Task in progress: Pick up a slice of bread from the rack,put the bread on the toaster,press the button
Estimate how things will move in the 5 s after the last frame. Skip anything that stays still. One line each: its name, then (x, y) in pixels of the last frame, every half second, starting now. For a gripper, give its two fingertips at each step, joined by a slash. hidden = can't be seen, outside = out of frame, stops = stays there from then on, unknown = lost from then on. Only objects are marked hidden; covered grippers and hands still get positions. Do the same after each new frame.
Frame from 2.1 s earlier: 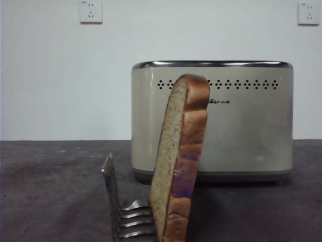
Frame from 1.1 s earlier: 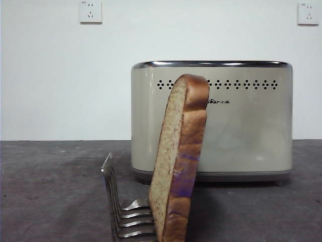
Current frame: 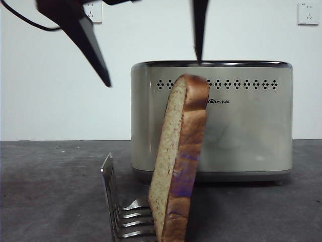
slice of bread: (177, 161) (175, 161) (161, 159) (153, 142) (167, 63) (222, 0) (198, 0) (198, 3) (196, 37) (204, 59) (206, 64)
left gripper: (109, 87)/(200, 65) (121, 101)/(200, 85) (132, 105)/(166, 96) (139, 86)/(150, 83) (157, 16)/(170, 14) outside outside outside (187, 3)/(187, 4) (201, 36)/(199, 36) (206, 44)/(204, 44)

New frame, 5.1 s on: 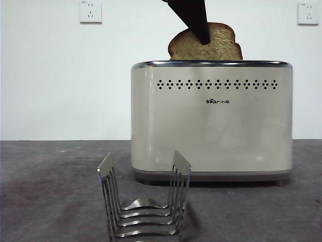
slice of bread: (207, 65) (209, 65) (209, 65) (209, 65) (209, 65) (209, 65) (209, 65) (209, 67) (212, 80) (214, 97) (215, 98)
left gripper: (206, 44)/(204, 44) (213, 44)/(201, 46) outside outside outside outside outside outside outside outside outside
right gripper: outside outside outside outside outside (303, 74)/(304, 76) (290, 83)/(291, 86) (286, 92)/(287, 95) (285, 106)/(286, 109) (284, 118)/(285, 121) (284, 121)/(285, 124)

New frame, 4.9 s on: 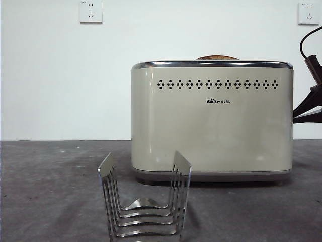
slice of bread: (214, 97) (215, 100) (215, 100) (216, 89) (217, 74) stops
right gripper: (284, 120)/(285, 123) (284, 125)/(285, 128) (285, 124)/(286, 126) (289, 97)/(290, 99) (294, 59)/(295, 62) outside outside outside outside outside outside

